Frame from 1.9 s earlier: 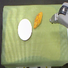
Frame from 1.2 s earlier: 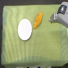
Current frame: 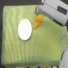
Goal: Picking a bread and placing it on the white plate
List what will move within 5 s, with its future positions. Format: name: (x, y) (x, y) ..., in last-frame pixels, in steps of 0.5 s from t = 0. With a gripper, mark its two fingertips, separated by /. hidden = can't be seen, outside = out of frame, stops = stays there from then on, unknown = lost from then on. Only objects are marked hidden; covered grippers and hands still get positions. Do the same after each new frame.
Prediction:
gray robot gripper: (37, 15)/(45, 16) (34, 14)/(42, 15) (35, 15)/(42, 16) (35, 16)/(42, 17) (34, 18)/(41, 18) (34, 18)/(41, 19) (35, 18)/(42, 19) (35, 18)/(42, 19) (36, 18)/(41, 19) (37, 18)/(41, 19) (37, 18)/(40, 19)

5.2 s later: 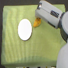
golden bread loaf: (38, 20) (39, 20) (39, 17) (40, 15) (37, 17) (34, 20) (30, 23) (26, 26) (24, 27) (24, 26) (24, 26)
gray robot gripper: (38, 18)/(40, 18) (38, 18)/(40, 18) (38, 15)/(41, 15) (39, 13)/(42, 13) (36, 15)/(39, 15) (33, 18)/(36, 18) (29, 21)/(32, 21) (25, 24)/(28, 24) (22, 26)/(25, 26) (22, 26)/(26, 27) (20, 26)/(27, 27)

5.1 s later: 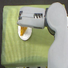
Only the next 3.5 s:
gray robot gripper: (20, 26)/(27, 27) (21, 19)/(29, 20) (23, 16)/(32, 17) (31, 18)/(39, 19) (40, 21)/(49, 22) (49, 23)/(58, 24) (52, 22)/(60, 23) (50, 20)/(59, 21)

